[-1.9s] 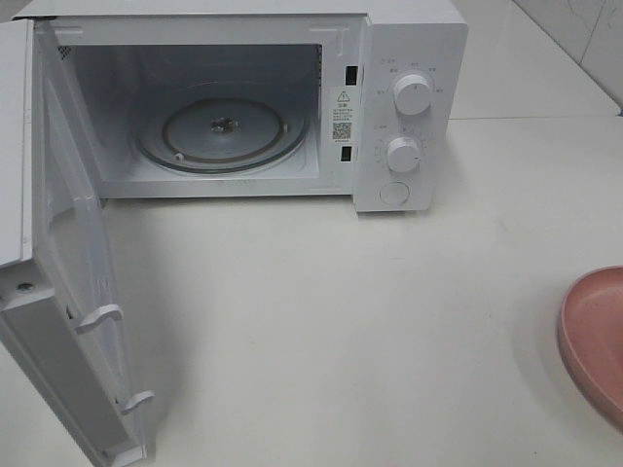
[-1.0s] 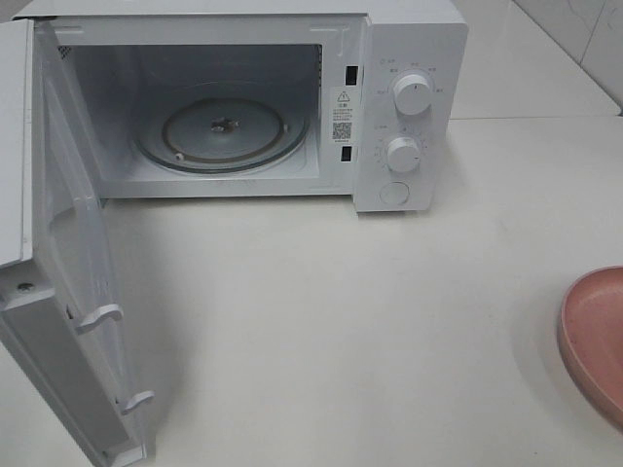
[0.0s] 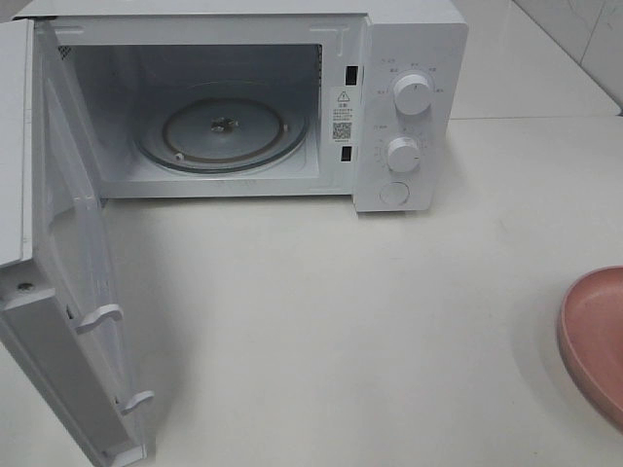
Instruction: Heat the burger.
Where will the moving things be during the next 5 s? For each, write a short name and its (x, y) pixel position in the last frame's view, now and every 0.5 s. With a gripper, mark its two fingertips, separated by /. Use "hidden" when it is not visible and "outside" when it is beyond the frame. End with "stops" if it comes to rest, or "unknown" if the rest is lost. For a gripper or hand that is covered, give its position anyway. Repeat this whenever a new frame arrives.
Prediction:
white microwave door: (64, 239) (64, 239) (64, 239) (64, 239) (64, 239) (64, 239) (106, 222) (175, 174) (197, 134) (199, 128) (199, 124)
black robot gripper: outside outside outside outside outside outside outside (103, 142)/(113, 188) (169, 128)/(181, 170) (224, 115)/(241, 150) (264, 109)/(283, 143)

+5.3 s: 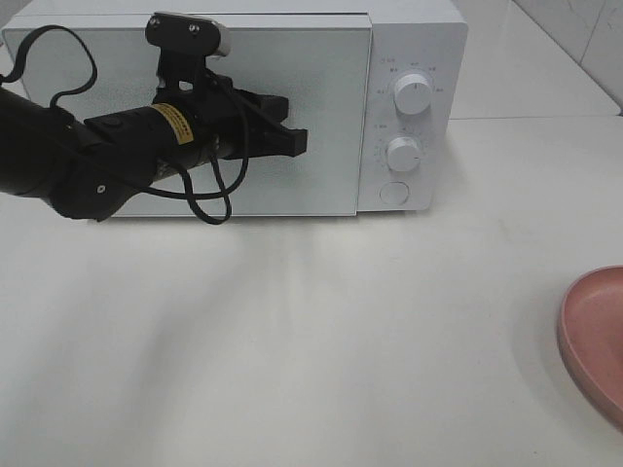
black robot gripper: (286, 107)/(306, 141) (299, 109)/(320, 140) (288, 140)/(320, 163) (218, 215)/(289, 247) (111, 287)/(208, 331) (26, 299)/(103, 336) outside outside outside outside outside

